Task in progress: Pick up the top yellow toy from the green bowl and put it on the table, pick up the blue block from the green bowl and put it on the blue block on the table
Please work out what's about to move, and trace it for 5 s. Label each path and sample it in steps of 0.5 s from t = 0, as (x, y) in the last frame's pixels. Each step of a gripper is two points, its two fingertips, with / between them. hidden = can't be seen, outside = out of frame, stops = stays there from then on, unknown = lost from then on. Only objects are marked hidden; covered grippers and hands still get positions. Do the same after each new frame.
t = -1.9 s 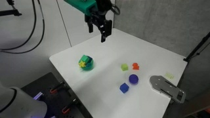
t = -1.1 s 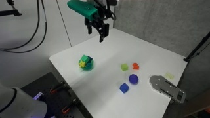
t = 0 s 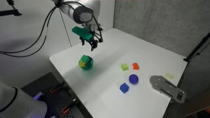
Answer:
yellow spiky toy: (82, 64) (82, 64) (82, 64) (82, 64) (82, 64) (83, 64) (84, 62) (87, 58) (94, 57) (104, 61) (118, 67)
emerald green block: (85, 59) (85, 59) (85, 59) (85, 59) (86, 58) (86, 58) (88, 55) (92, 55) (92, 57) stops
gripper: (92, 51)/(83, 45) (86, 58)/(78, 53) (83, 65)/(77, 60) (82, 67)/(76, 62) (80, 65)/(78, 64) (80, 65)/(79, 64) (81, 62)/(80, 61) (84, 58)/(83, 57) (91, 57)/(90, 56) (103, 61)/(103, 60) (108, 63)/(105, 59)

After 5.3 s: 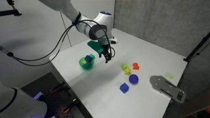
dark teal-blue block: (88, 59) (88, 59) (88, 59) (88, 59) (88, 59) (89, 58) (90, 56) (93, 55) (102, 58) (111, 62) (117, 69)
gripper: (106, 63)/(101, 58) (97, 60)/(90, 55) (92, 60)/(85, 55) (90, 60)/(83, 56) (90, 61)/(83, 57) (90, 60)/(84, 56) (91, 59)/(87, 56) (94, 54)/(90, 52) (101, 54)/(97, 51) (113, 63)/(109, 60) (123, 74)/(119, 70)

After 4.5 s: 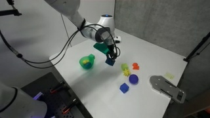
dark teal-blue block: (110, 61) (117, 69) (124, 76) (128, 81) (129, 82) (129, 82) (127, 84) (125, 85) (125, 85) (124, 86) (118, 95)
gripper: (112, 62)/(108, 59) (123, 73)/(118, 70) (128, 79)/(124, 75) (131, 82)/(127, 78) (132, 82)/(128, 78) (131, 82)/(127, 78) (129, 84)/(125, 80) (127, 86)/(124, 81) (127, 87)/(123, 82) (126, 85)/(122, 81) (127, 85)/(121, 78)

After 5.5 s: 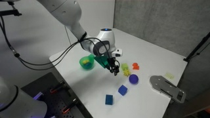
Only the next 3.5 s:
gripper: (116, 75)/(109, 70) (105, 66)/(98, 61) (95, 57)/(87, 52) (89, 51)/(80, 46) (86, 44)/(76, 38) (88, 40)/(79, 34) stops

